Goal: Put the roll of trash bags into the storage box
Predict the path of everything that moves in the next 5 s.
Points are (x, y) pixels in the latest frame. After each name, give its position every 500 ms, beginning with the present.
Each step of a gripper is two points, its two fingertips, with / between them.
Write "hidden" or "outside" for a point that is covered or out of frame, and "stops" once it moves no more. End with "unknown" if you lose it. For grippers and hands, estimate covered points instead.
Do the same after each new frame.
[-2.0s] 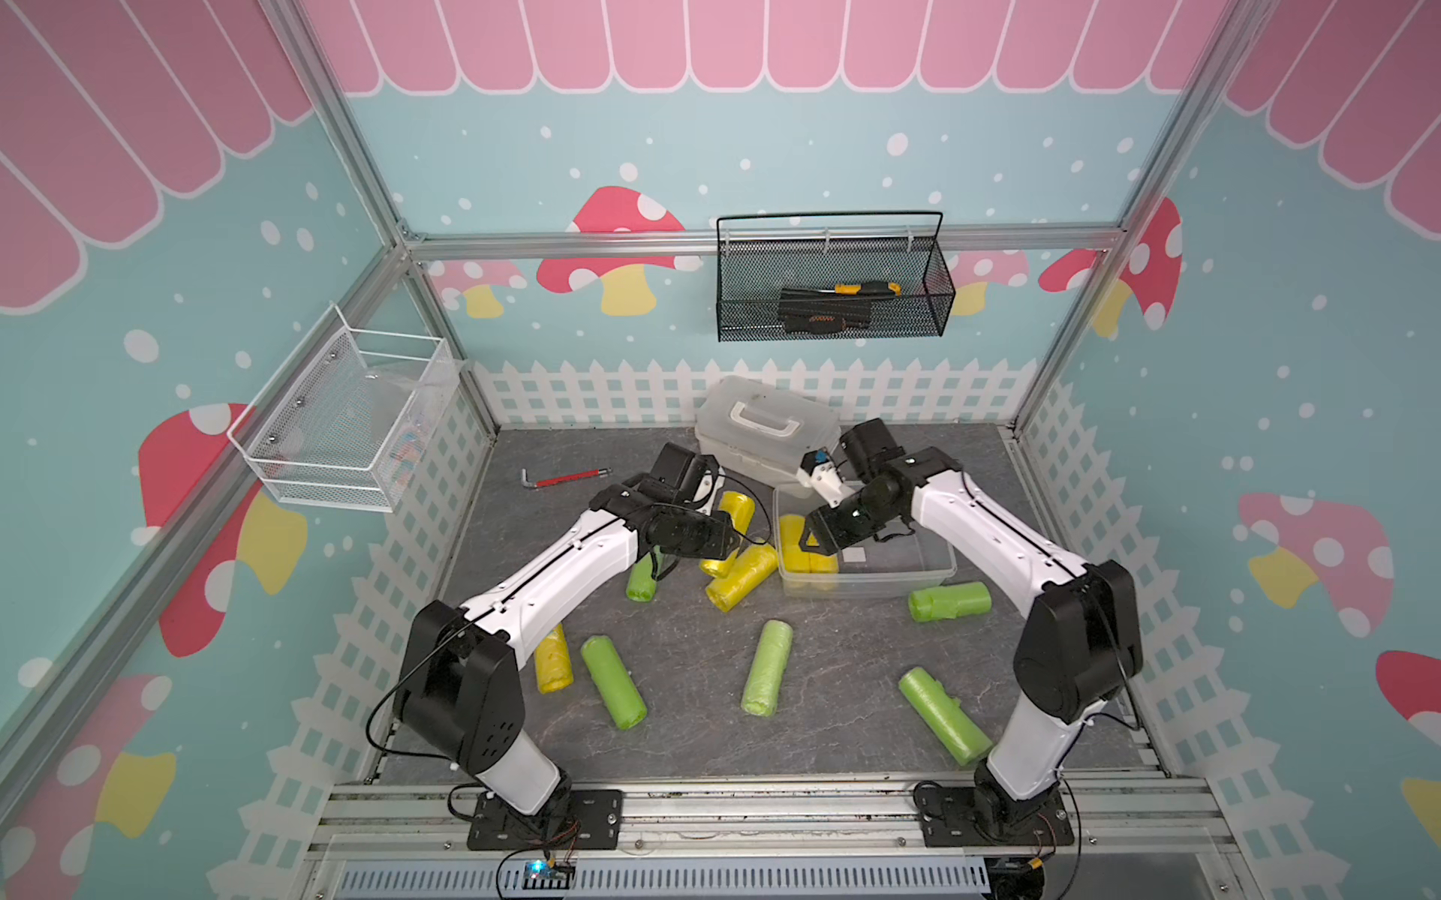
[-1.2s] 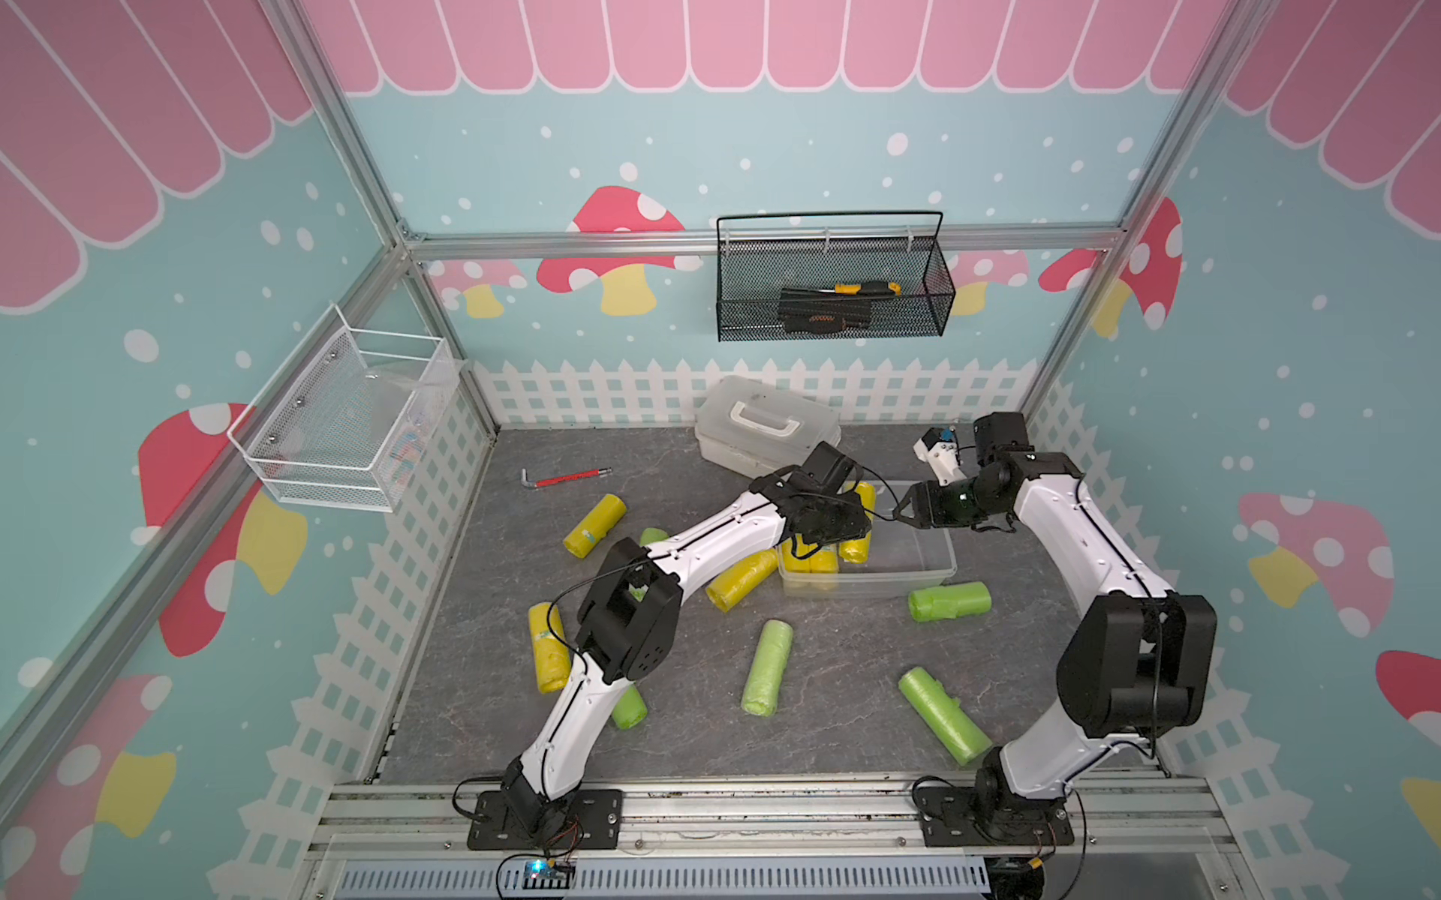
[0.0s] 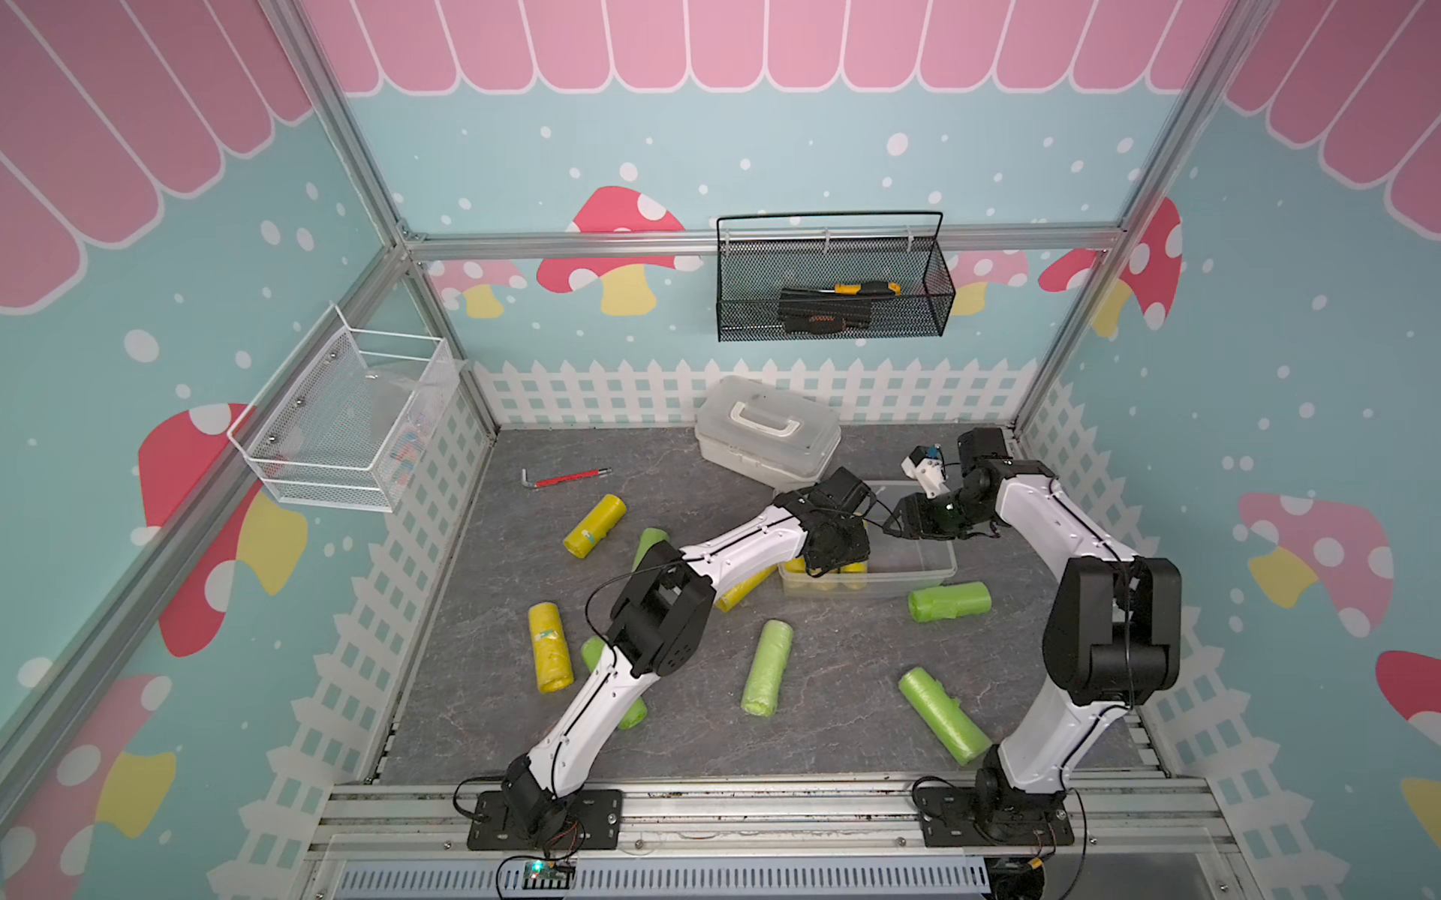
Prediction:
yellow trash bag roll: (745, 578) (745, 578) (743, 577) (741, 576) (739, 574) (737, 576) (736, 576) (736, 576) (738, 576) (732, 557) (739, 524)
robot's left gripper: (846, 559)/(864, 553) (844, 560)/(867, 553) (840, 551)/(868, 543) (818, 519)/(850, 512) (682, 532)/(715, 524) (690, 565)/(724, 565) (708, 575)/(741, 579) (717, 574)/(750, 582) (726, 580)/(748, 586) (720, 575)/(739, 579) (721, 530)/(741, 532)
robot's right gripper: (885, 529)/(905, 530) (883, 534)/(903, 535) (882, 535)/(902, 536) (867, 554)/(883, 556) (847, 550)/(861, 552) (843, 545)/(859, 546) (855, 508)/(875, 508) (872, 506)/(892, 506) (885, 504)/(905, 505) (911, 500)/(935, 501) (921, 517)/(942, 517)

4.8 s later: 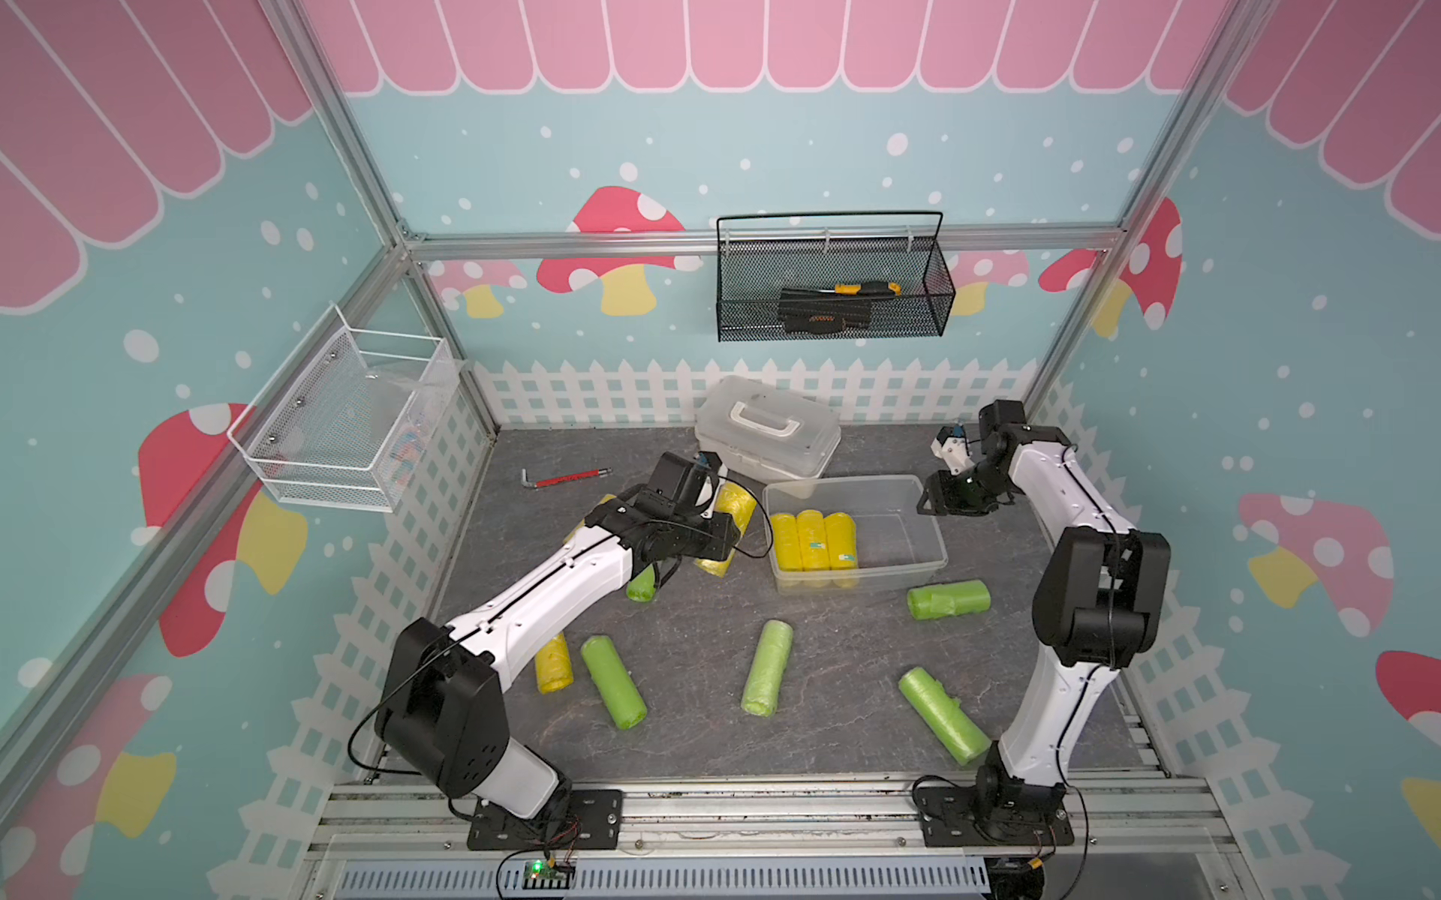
clear plastic storage box: (856, 533) (853, 533) (818, 543) (790, 551) (784, 550) (778, 551) (777, 551) stops
yellow trash bag roll: (840, 542) (840, 542) (806, 551) (778, 558) (770, 558) (768, 558) stops
yellow trash bag roll: (725, 529) (761, 517) (792, 531) (815, 545) (804, 557) (802, 560) (802, 560) (800, 560) (791, 560) stops
yellow trash bag roll: (783, 542) (783, 542) (751, 551) (724, 558) (717, 556) (710, 556) stops
yellow trash bag roll: (811, 540) (811, 540) (777, 549) (749, 556) (742, 556) (739, 556) stops
robot's left gripper: (717, 534)/(737, 537) (751, 524)/(770, 525) (787, 525)/(806, 524) (806, 555)/(826, 552) (795, 576)/(817, 571) (789, 575)/(815, 567) (781, 561)/(810, 554) (812, 552)/(834, 547) (817, 577)/(837, 572) (805, 556)/(835, 550) (647, 487)/(681, 475)
robot's right gripper: (920, 510)/(944, 511) (911, 534)/(924, 534) (878, 551)/(890, 550) (860, 548)/(872, 546) (858, 544)/(871, 542) (857, 541)/(869, 540) (856, 541)/(870, 539) (867, 532)/(880, 531) (885, 532)/(899, 531) (887, 527)/(902, 526) (891, 517)/(908, 515)

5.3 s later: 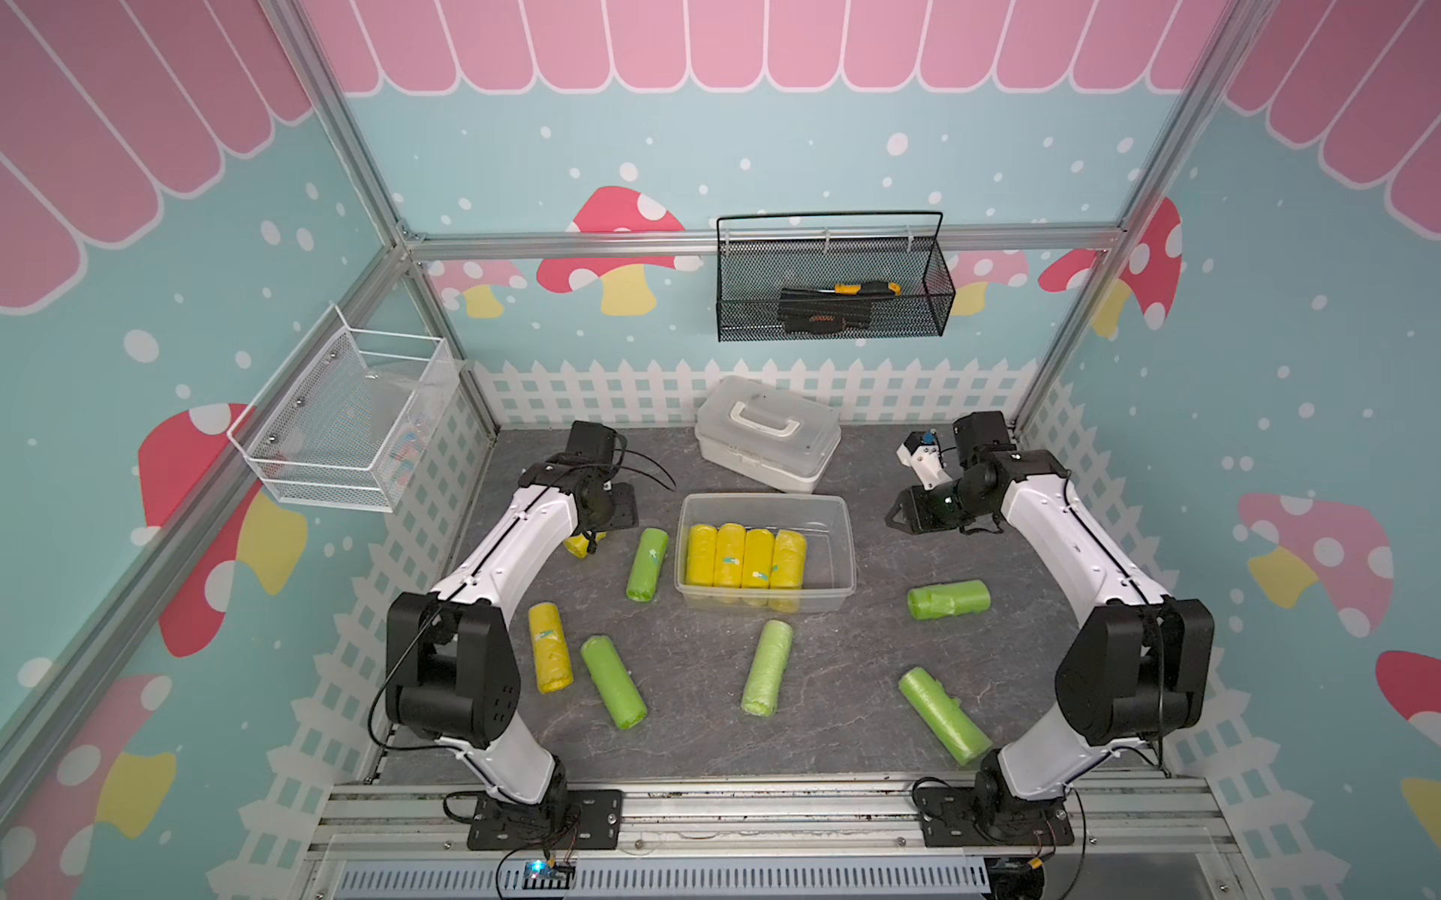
yellow trash bag roll: (594, 524) (594, 524) (594, 525) (596, 527) (628, 532) (701, 540) (774, 549) (819, 554) stops
robot's left gripper: (588, 519)/(628, 513) (572, 521)/(612, 526) (571, 530)/(610, 535) (591, 532)/(611, 535) (598, 535)/(619, 533) (686, 488)/(708, 488) (800, 558)/(821, 558) (819, 567)/(839, 565) (809, 572)/(830, 569) stops

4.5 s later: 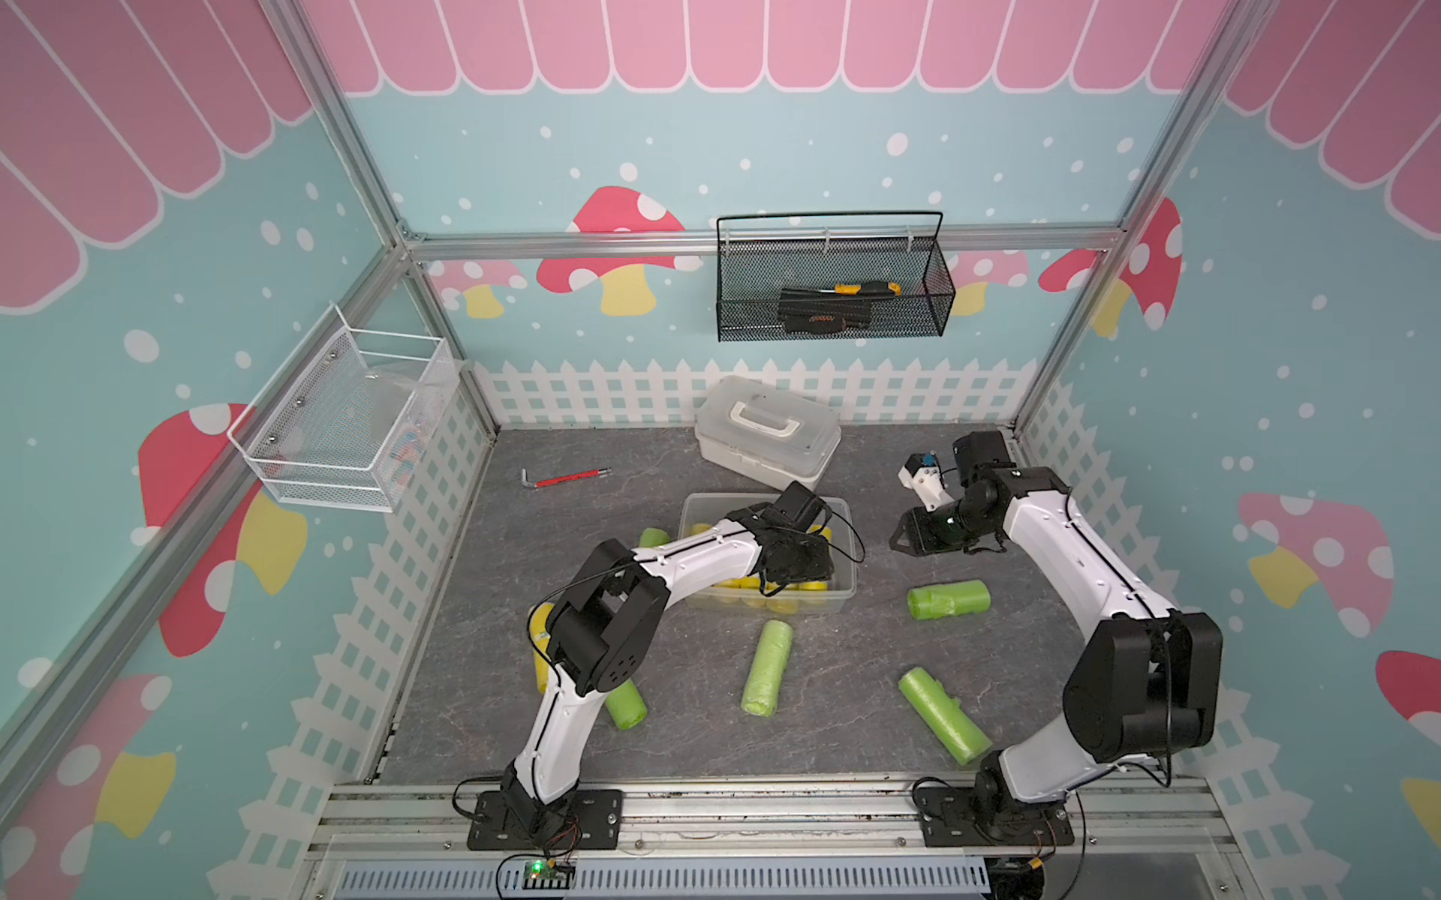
yellow trash bag roll: (549, 646) (549, 646) (549, 646) (549, 646) (549, 646) (549, 646) (549, 646) (549, 646) (550, 646) (551, 648) (582, 616)
robot's left gripper: (806, 572)/(831, 569) (800, 573)/(828, 570) (823, 557)/(840, 555) (830, 576)/(842, 575) (826, 574)/(841, 572) (824, 563)/(848, 560) (758, 534)/(787, 526) (579, 571)/(618, 547) (527, 640)/(567, 613) (537, 664)/(576, 640) (551, 661)/(578, 643)

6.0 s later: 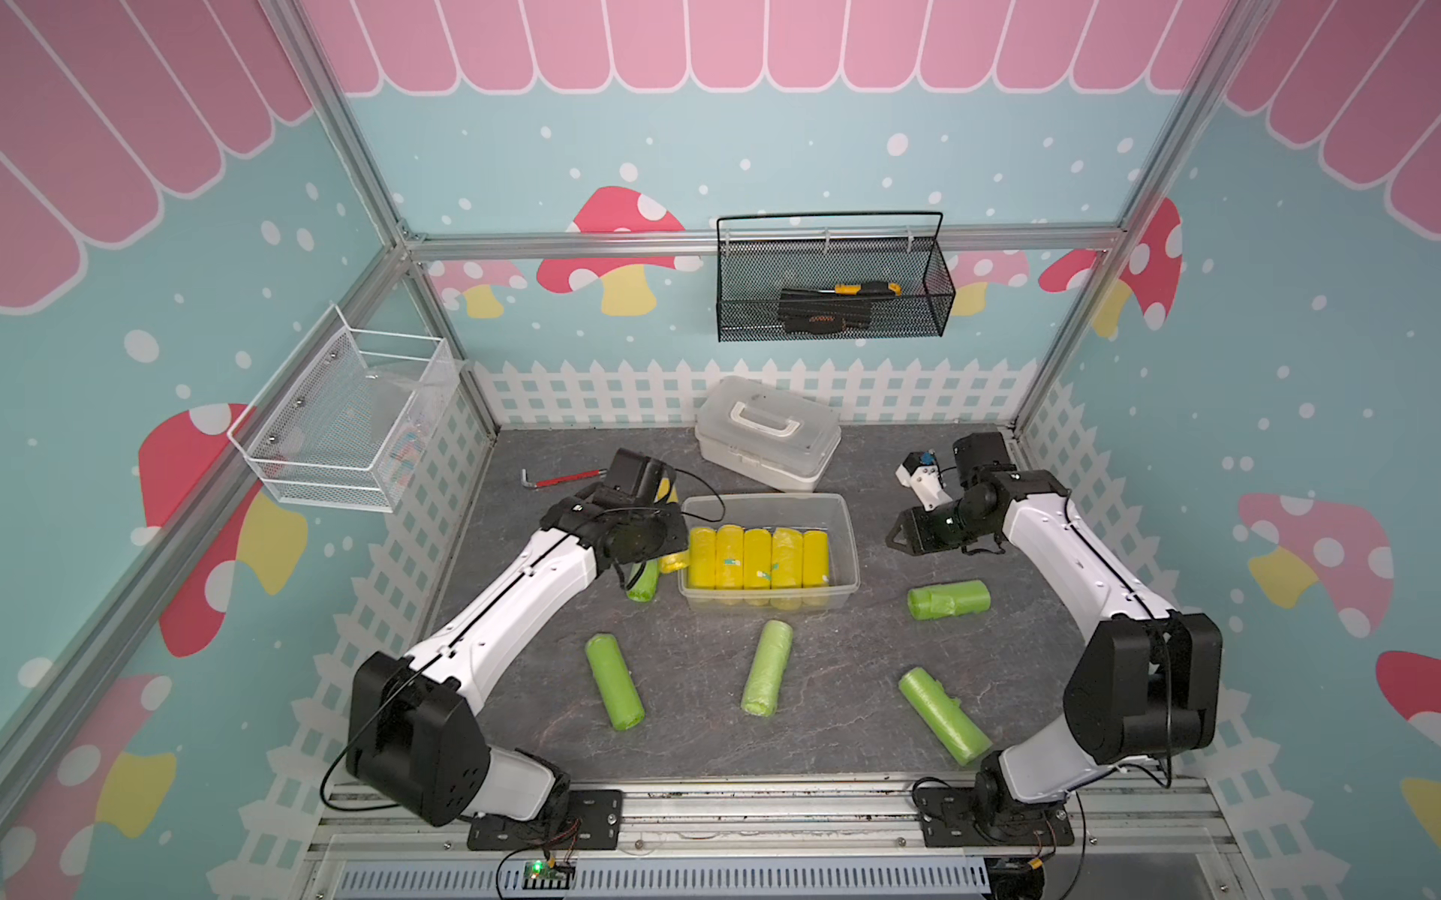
yellow trash bag roll: (666, 524) (795, 524) (826, 547) stops
robot's left gripper: (663, 538)/(685, 532) (789, 535)/(810, 534) (824, 559)/(845, 558) (821, 561)/(850, 558) (822, 550)/(852, 547) (845, 536)/(855, 535) (849, 543)/(858, 542) (848, 541)/(858, 540) (834, 517)/(837, 516) (835, 528)/(838, 528) (838, 528)/(840, 527)

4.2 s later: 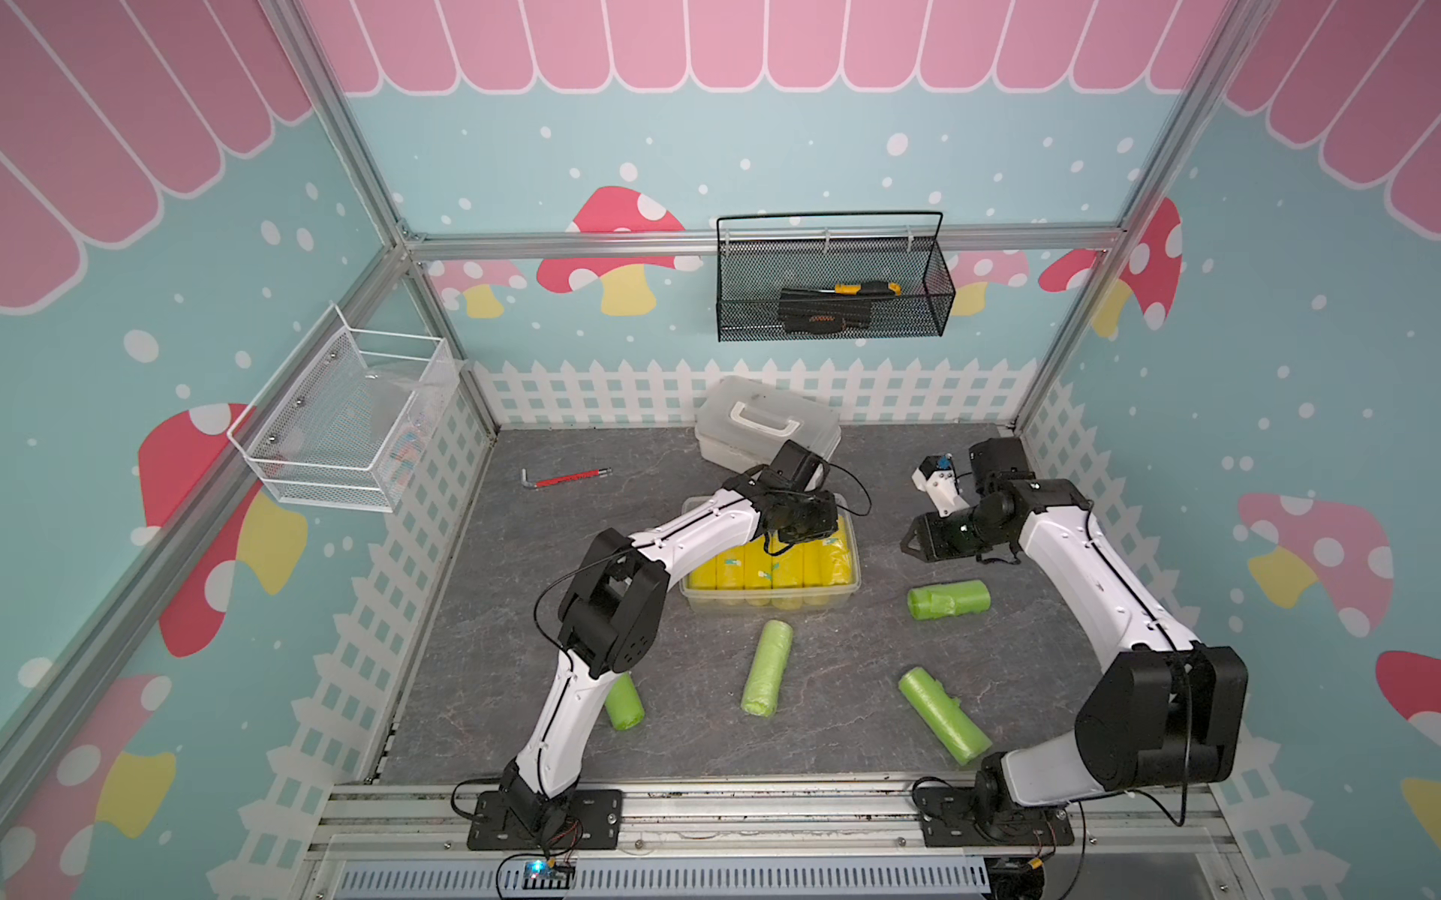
robot's left gripper: (834, 528)/(837, 527) (837, 528)/(839, 528) (838, 527)/(842, 526) (839, 545)/(844, 544) (843, 557)/(848, 556) (812, 523)/(837, 517) (703, 515)/(731, 504) (649, 529)/(677, 514) (639, 534)/(666, 519) stops
robot's right gripper: (903, 547)/(922, 545) (903, 547)/(922, 545) (903, 547)/(922, 545) (903, 547)/(922, 545) (904, 549)/(923, 547) (897, 566)/(918, 561) (851, 621)/(880, 611) (778, 659)/(827, 647) (746, 655)/(795, 650) stops

